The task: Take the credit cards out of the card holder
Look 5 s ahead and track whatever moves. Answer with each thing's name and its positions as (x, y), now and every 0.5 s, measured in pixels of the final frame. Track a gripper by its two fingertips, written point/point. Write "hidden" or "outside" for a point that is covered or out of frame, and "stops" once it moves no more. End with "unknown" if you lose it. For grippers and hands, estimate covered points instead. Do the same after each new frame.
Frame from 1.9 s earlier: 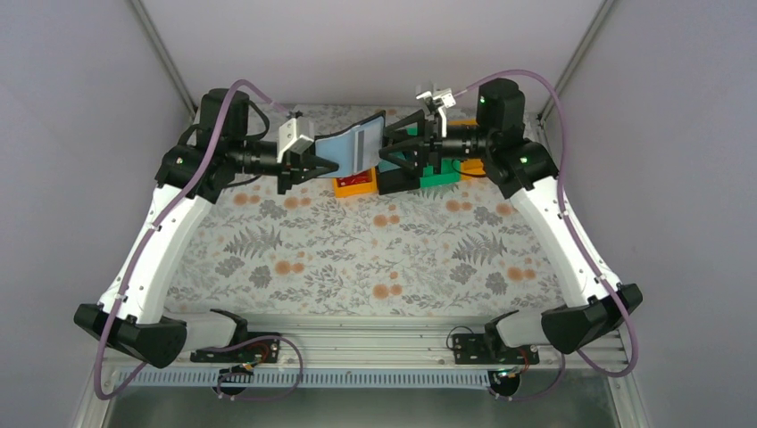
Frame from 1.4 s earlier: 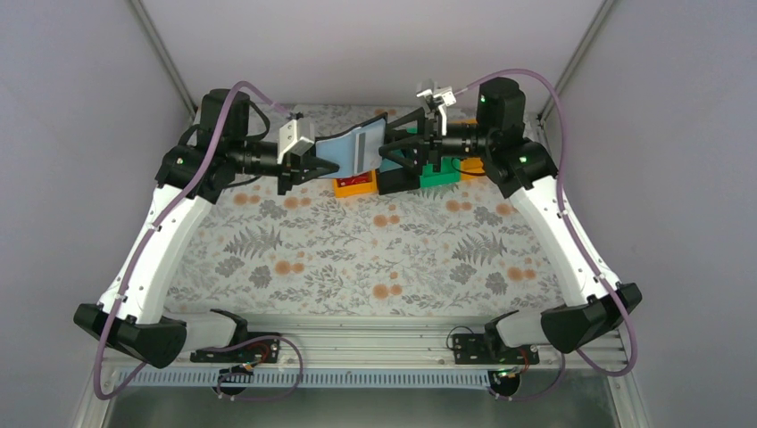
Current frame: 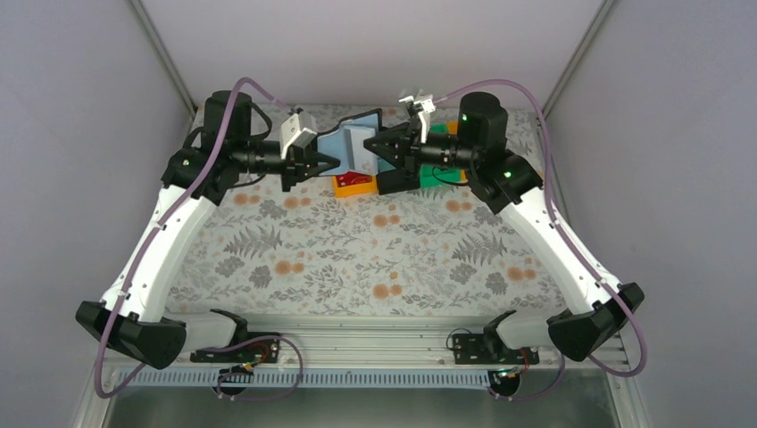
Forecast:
white floral credit card: (361, 150) (365, 153) (369, 146) (369, 137) (368, 140) (368, 144) (368, 151) stops
robot's right gripper: (364, 144)/(365, 142) (355, 159)/(359, 146) (381, 154)/(386, 139) (396, 166)/(404, 138) (381, 160)/(387, 136) (380, 161)/(385, 141) (381, 157)/(388, 133) (379, 161)/(382, 143) (369, 155)/(374, 142) (367, 153)/(368, 149) (378, 162)/(383, 146)

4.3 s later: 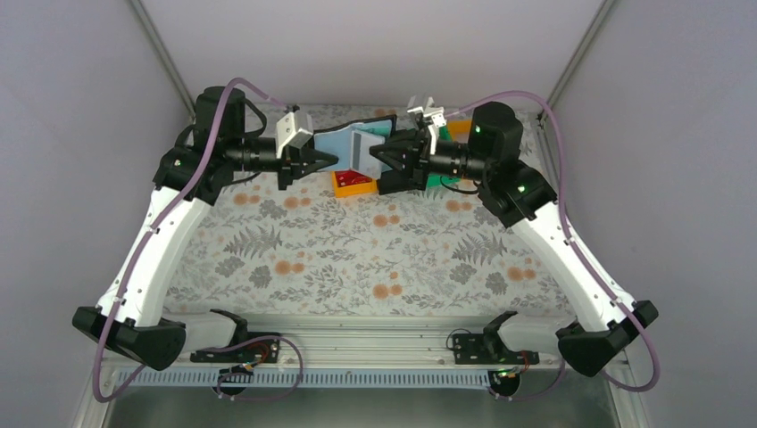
black card holder with blue sleeves: (356, 145) (355, 145) (354, 144) (353, 146) (352, 147) (352, 148) (351, 147) (346, 143) (337, 144) (333, 150) (332, 155)
white floral credit card: (368, 154) (364, 155) (367, 144) (365, 148) (364, 151) (364, 152) (361, 151) (354, 151) (351, 150) (349, 149) (347, 155)
robot's right gripper: (370, 150)/(371, 148) (366, 164)/(370, 151) (392, 163)/(402, 138) (377, 167)/(387, 138) (376, 176)/(383, 148) (376, 180)/(382, 155) (373, 176)/(377, 154) (360, 175)/(363, 161) (352, 162)/(359, 147) (353, 151)/(354, 150) (352, 155)/(352, 154)

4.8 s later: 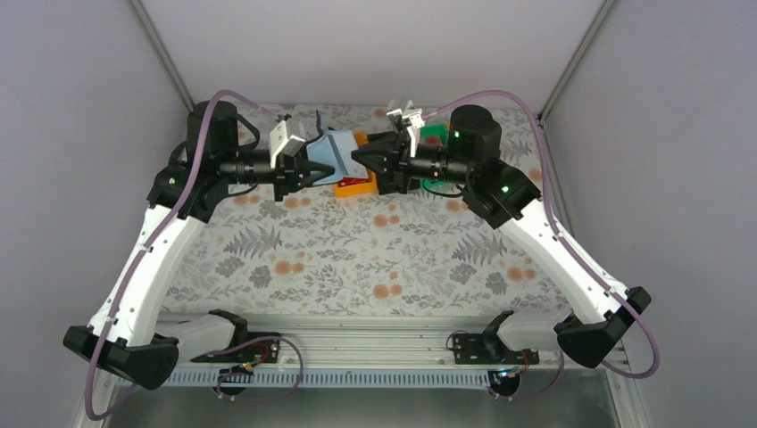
black card holder with blue sleeves: (332, 155) (332, 155) (337, 146) (336, 141) (343, 146) stops
white floral credit card: (347, 155) (348, 155) (356, 142) (351, 135) (358, 145) stops
robot's right gripper: (352, 155)/(353, 154) (351, 156)/(352, 155) (369, 162)/(374, 150) (369, 161)/(378, 138) (365, 167)/(372, 140) (368, 168)/(377, 138) (363, 173)/(370, 141) (370, 168)/(382, 133) (373, 172)/(380, 143) (374, 177)/(381, 144) (369, 172)/(377, 137)

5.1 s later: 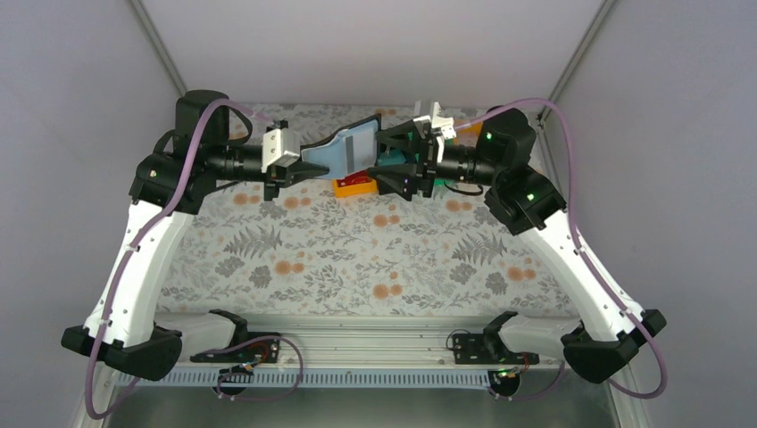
black card holder with blue sleeves: (344, 149) (343, 148) (344, 150) (347, 145) (342, 141) (343, 150) (339, 152) (337, 148) (327, 149) (327, 160) (324, 168)
white floral credit card: (360, 149) (357, 149) (361, 151) (362, 152) (354, 148) (363, 149) (360, 155) (355, 154) (339, 164) (331, 179) (329, 196)
robot's left gripper: (327, 166)/(328, 169) (328, 166)/(328, 169) (328, 167)/(328, 169) (330, 160)/(330, 163) (331, 156)/(332, 159) (332, 167)/(332, 170) (331, 173)/(331, 176) (330, 170)/(330, 173) (326, 156)/(327, 159) (319, 180)/(319, 183) (319, 188)/(319, 192)
robot's right gripper: (369, 171)/(377, 136) (364, 171)/(369, 137) (368, 165)/(376, 130) (366, 183)/(367, 153) (336, 178)/(340, 151) (352, 178)/(355, 152) (349, 176)/(352, 155) (349, 184)/(351, 154) (338, 185)/(339, 155) (349, 176)/(348, 151) (342, 189)/(342, 157)

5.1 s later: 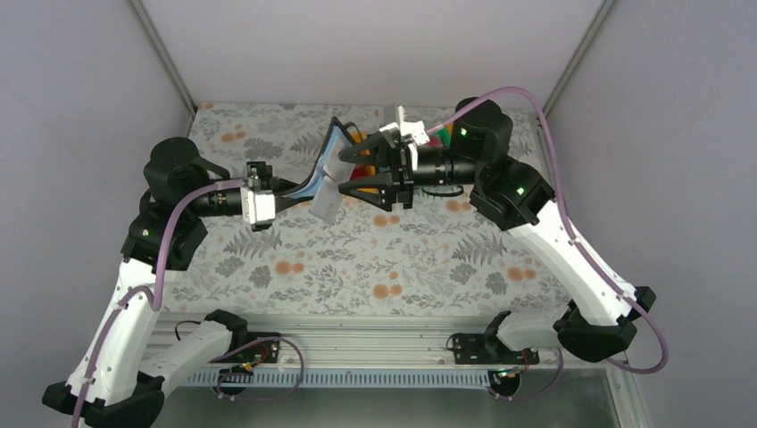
white floral credit card: (329, 199) (323, 195) (322, 191) (329, 186) (328, 181) (325, 182) (324, 182) (330, 184) (331, 183) (338, 183) (339, 184)
robot's left gripper: (319, 190)/(319, 193) (318, 189)/(319, 192) (320, 182)/(321, 185) (324, 183)/(324, 203) (327, 181)/(324, 213) (327, 182)/(327, 186) stops
robot's right gripper: (339, 189)/(340, 158) (329, 198)/(327, 179) (334, 202)/(332, 187) (336, 180)/(336, 178) (338, 174)/(338, 172) (339, 188)/(339, 175) (342, 183)/(342, 181) (348, 182)/(348, 180) (343, 187)/(342, 184) (350, 187)/(350, 185) (357, 187)/(357, 182)

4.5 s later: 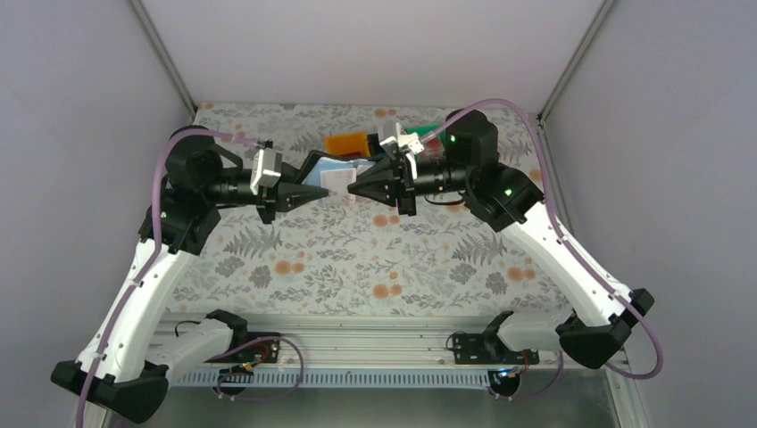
black card holder with blue sleeves: (335, 174) (336, 174) (337, 174) (340, 174) (340, 172) (339, 170) (338, 167) (339, 169) (339, 167) (340, 164) (339, 211)
white floral credit card: (338, 183) (339, 184) (340, 184) (344, 184) (352, 181) (350, 178) (342, 174) (343, 177) (347, 172) (379, 160) (387, 166)
robot's left gripper: (327, 186)/(327, 191) (328, 185)/(328, 189) (329, 185)/(328, 189) (331, 184)/(331, 188) (328, 182)/(328, 185) (329, 179)/(329, 182) (331, 175)/(331, 189) (331, 180)/(331, 183) (332, 176)/(332, 180) (332, 173)/(332, 175) (339, 219)/(340, 219)
robot's right gripper: (350, 187)/(350, 186) (357, 187)/(357, 182) (354, 187)/(354, 186) (359, 187)/(359, 186) (368, 182)/(368, 180) (365, 179)/(365, 178) (357, 178)/(357, 176) (354, 183)/(353, 176) (353, 187)/(353, 186) (390, 174)/(391, 173) (396, 182)/(396, 181)

